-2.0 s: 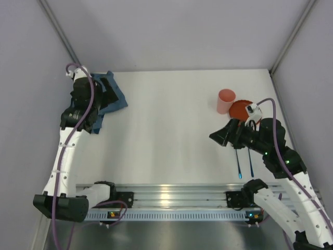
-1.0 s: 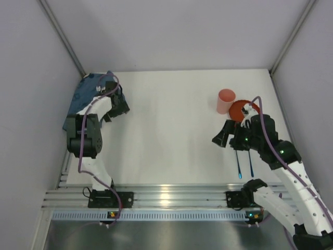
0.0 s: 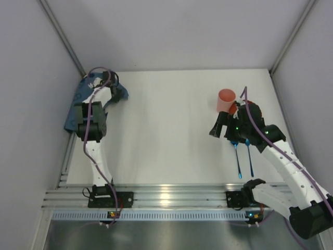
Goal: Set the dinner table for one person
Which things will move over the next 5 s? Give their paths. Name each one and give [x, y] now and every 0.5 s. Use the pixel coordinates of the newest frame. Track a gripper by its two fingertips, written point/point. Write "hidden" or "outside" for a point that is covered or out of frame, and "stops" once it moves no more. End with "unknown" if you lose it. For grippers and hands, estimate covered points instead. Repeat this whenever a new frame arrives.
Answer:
blue lettered placemat: [94, 102] [113, 103] [132, 105] [136, 105] [136, 105] [138, 105] [155, 117] [164, 123] stops
pink cup: [226, 101] [226, 101] [226, 101] [226, 101] [226, 101] [226, 101] [226, 101] [226, 101] [226, 101] [218, 98] [210, 96]
robot's left gripper: [120, 98]/[120, 98] [180, 86]/[190, 72] [133, 93]/[144, 80] [109, 117]/[122, 105] [106, 116]/[119, 105] [101, 126]/[114, 114] [101, 132]/[114, 119] [102, 136]/[114, 123] [103, 135]/[116, 123] [104, 134]/[117, 122] [102, 130]/[115, 117]
robot's right gripper: [211, 133]/[228, 137] [216, 134]/[234, 136] [193, 126]/[208, 130] [161, 122]/[173, 127] [153, 122]/[160, 125] [174, 132]/[174, 132] [205, 144]/[206, 144] [211, 141]/[226, 144] [224, 85]/[240, 89] [231, 102]/[241, 104] [234, 94]/[235, 94]

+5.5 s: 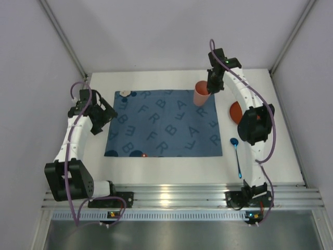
red plate: [246, 113] [246, 113] [246, 113] [246, 113] [242, 111] [251, 83] [179, 66] [136, 122] [133, 136] stops
robot's left gripper: [102, 130]/[116, 117] [101, 131]/[115, 118] [103, 134]/[117, 121] [105, 134]/[118, 123] [103, 133]/[117, 121] [103, 132]/[117, 120] [100, 131]/[114, 119] [89, 134]/[104, 122] [90, 140]/[106, 129] [96, 138]/[111, 127] [105, 136]/[120, 125]
robot's right gripper: [211, 94]/[211, 94] [203, 97]/[214, 99] [266, 106]/[276, 114] [256, 119]/[264, 128] [252, 121]/[253, 123] [260, 106]/[260, 106] [200, 60]/[200, 60] [152, 122]/[152, 122] [145, 129]/[150, 129] [156, 123]/[166, 122] [223, 133]/[235, 137]

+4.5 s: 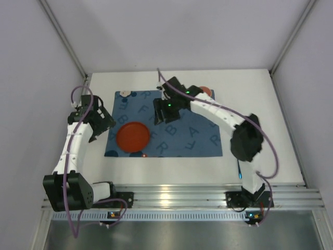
blue spoon: [237, 157] [237, 157] [235, 145] [232, 126] [223, 104] [190, 123] [195, 135] stops
robot's left gripper: [96, 138]/[112, 127] [105, 136]/[120, 125] [107, 134]/[122, 124] [106, 136]/[120, 125] [105, 133]/[120, 122] [106, 130]/[120, 119] [105, 132]/[120, 121] [104, 133]/[119, 122] [107, 135]/[121, 124] [108, 134]/[123, 124] [109, 143]/[122, 133]
robot's right gripper: [156, 123]/[166, 122] [223, 133]/[235, 137] [231, 144]/[242, 148] [238, 148]/[238, 148] [223, 97]/[223, 97] [186, 117]/[186, 117] [195, 127]/[196, 127] [185, 127]/[196, 126] [224, 109]/[237, 111] [195, 128]/[200, 128] [192, 127]/[196, 126]

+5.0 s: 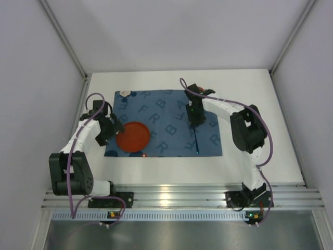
red plate: [133, 136] [133, 136] [133, 136] [141, 126] [158, 128] stops
blue fork: hidden hidden [249, 155] [249, 155] [249, 155] [249, 155] [245, 141] [235, 104] [178, 87] [137, 116] [130, 123]
robot's left gripper: [108, 143]/[122, 134] [114, 141]/[122, 135] [117, 144]/[119, 142] [126, 132]/[126, 132] [142, 132]/[147, 130] [140, 134]/[149, 130] [138, 134]/[147, 131] [136, 132]/[150, 127] [115, 118]/[131, 108] [93, 135]/[109, 121] [89, 142]/[106, 129]
robot's right gripper: [192, 126]/[196, 126] [193, 125]/[197, 124] [202, 110]/[208, 110] [216, 105]/[223, 106] [242, 134]/[253, 141] [242, 147]/[253, 155] [252, 154]/[253, 155] [252, 130]/[252, 130] [177, 79]/[177, 79] [132, 118]/[132, 118] [130, 123]/[132, 124]

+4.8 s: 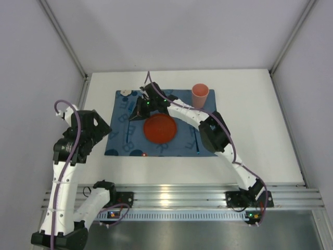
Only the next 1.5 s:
blue fork: [129, 122] [132, 125] [134, 127] [135, 129]
robot's left gripper: [89, 141]/[106, 127] [92, 143]/[110, 131] [100, 143]/[117, 132] [100, 134]/[118, 126]
robot's right gripper: [129, 121]/[129, 121] [129, 122]/[136, 125] [151, 110]/[166, 105] [204, 161]/[214, 158]

